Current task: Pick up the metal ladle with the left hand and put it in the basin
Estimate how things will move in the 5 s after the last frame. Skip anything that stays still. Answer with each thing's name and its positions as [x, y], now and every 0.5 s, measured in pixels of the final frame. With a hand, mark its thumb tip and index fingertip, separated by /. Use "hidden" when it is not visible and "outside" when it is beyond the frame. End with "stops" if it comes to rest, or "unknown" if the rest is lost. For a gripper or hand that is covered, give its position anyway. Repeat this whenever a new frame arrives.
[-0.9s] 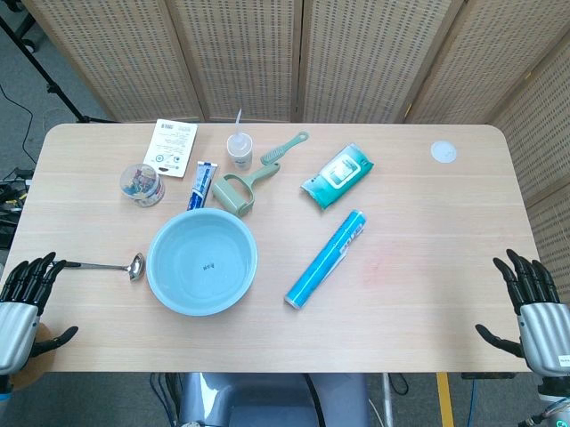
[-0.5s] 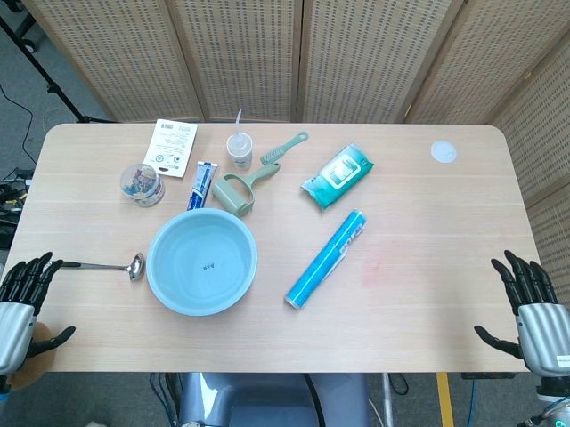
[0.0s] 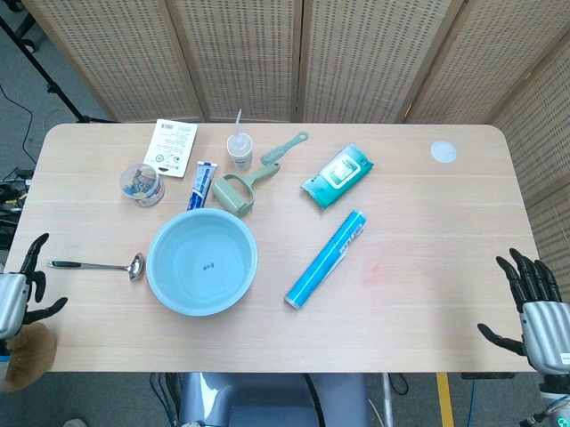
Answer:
metal ladle: [102, 266] [102, 266] [102, 266] [102, 266] [102, 266] [102, 269] [97, 264] [72, 265] [75, 259] [125, 254] [174, 255]
left robot hand: [67, 299]/[47, 234] [50, 271]/[49, 240] [59, 271]/[61, 247] [71, 276]/[74, 252] [74, 275]/[77, 255] [72, 271]/[74, 261] [61, 262]/[63, 256] [30, 260]/[32, 254] [29, 250]/[32, 243] [79, 238]/[83, 230] [132, 237]/[137, 229]
right robot hand: [478, 325]/[497, 257] [477, 325]/[495, 258] [476, 326]/[493, 258] [474, 326]/[490, 258] [472, 326]/[487, 259] [471, 326]/[486, 259] [470, 326]/[486, 259] [471, 326]/[487, 258] stops

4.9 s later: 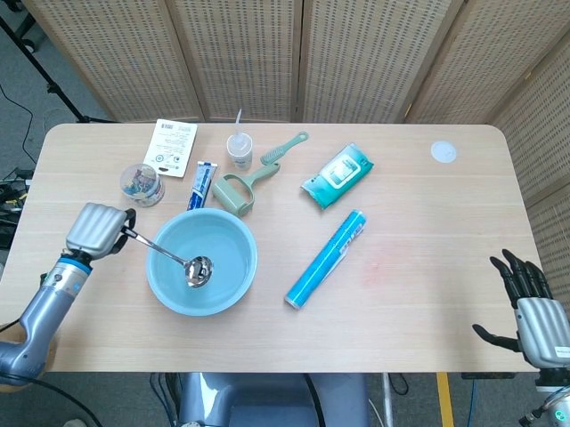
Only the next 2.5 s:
metal ladle: [169, 254] [192, 259] [207, 260] [209, 252] [190, 246] [172, 249]
left robot hand: [126, 236]/[131, 229] [155, 240]/[159, 233] [174, 240]/[178, 233] [173, 231]/[178, 224] [149, 222]/[154, 216] [133, 226]/[137, 219]

